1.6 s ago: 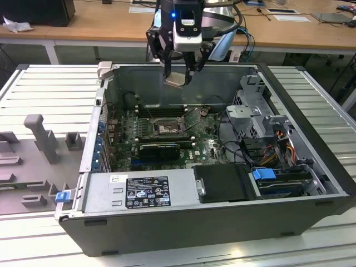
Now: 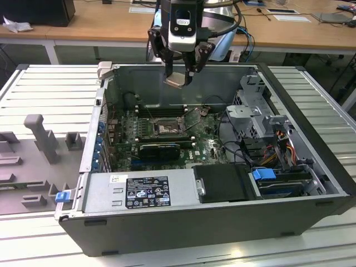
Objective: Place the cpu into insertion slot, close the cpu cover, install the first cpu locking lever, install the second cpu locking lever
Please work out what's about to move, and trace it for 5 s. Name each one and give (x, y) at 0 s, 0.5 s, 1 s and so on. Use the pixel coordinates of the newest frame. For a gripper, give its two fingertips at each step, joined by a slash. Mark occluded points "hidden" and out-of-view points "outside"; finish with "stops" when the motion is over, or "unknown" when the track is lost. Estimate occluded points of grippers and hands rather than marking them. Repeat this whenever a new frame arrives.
silver CPU chip: (176, 80) (176, 80) (176, 80) (176, 80) (177, 80) (177, 81) (178, 82) (178, 82) (179, 83) (179, 87) (180, 92)
gripper: (187, 84)/(170, 77) (187, 84)/(171, 77) (187, 85)/(171, 77) (187, 85)/(172, 77) (187, 86)/(173, 77) (187, 87)/(175, 78) (187, 88)/(176, 78) (186, 89)/(177, 78) (186, 91)/(178, 80) (185, 93)/(180, 82) (183, 99)/(180, 87)

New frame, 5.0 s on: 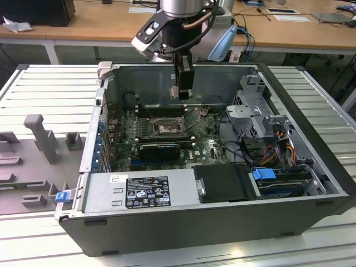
silver CPU chip: (180, 92) (177, 96) (175, 101) (174, 106) (174, 111) (172, 114) (171, 116) (170, 118) (169, 120) (169, 122) (168, 124)
gripper: (183, 99)/(180, 87) (180, 103)/(178, 92) (177, 108)/(175, 96) (177, 112)/(175, 101) (176, 117)/(174, 105) (175, 121)/(174, 109) (173, 124)/(172, 112) (171, 127)/(169, 116) (169, 130)/(168, 118) stops

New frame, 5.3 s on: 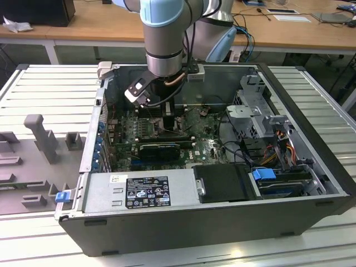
gripper: (169, 132)/(168, 121) (169, 133)/(168, 122) (169, 133)/(168, 122) (169, 134)/(168, 121) (169, 132)/(168, 120) (169, 125)/(169, 124) (169, 123)/(169, 123) (170, 122)/(170, 122) (172, 119)/(172, 119) (172, 118)/(172, 118) (172, 115)/(172, 115)

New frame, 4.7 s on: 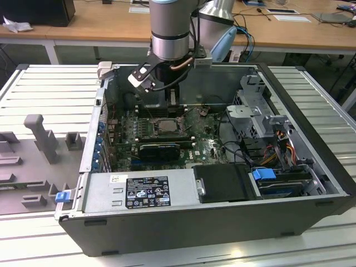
gripper: (172, 118)/(172, 118) (173, 114)/(173, 114) (177, 112)/(177, 112) (184, 112)/(184, 112) (191, 112)/(191, 112) (199, 112)/(199, 112) (205, 112)/(205, 112) (205, 115)/(205, 115) (202, 115)/(202, 115) (200, 115)/(200, 115) (197, 115)/(197, 115)

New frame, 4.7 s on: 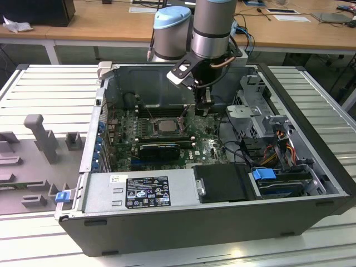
metal CPU socket cover: (187, 117) (185, 117) (183, 117) (180, 118) (174, 122) (169, 126) stops
gripper: (199, 115)/(199, 115) (195, 115)/(195, 115) (193, 115)/(193, 115) (190, 115)/(190, 115) (186, 116)/(186, 115) (180, 117)/(180, 117) (178, 120)/(178, 120) (172, 120)/(172, 120) (170, 120)/(170, 120) stops

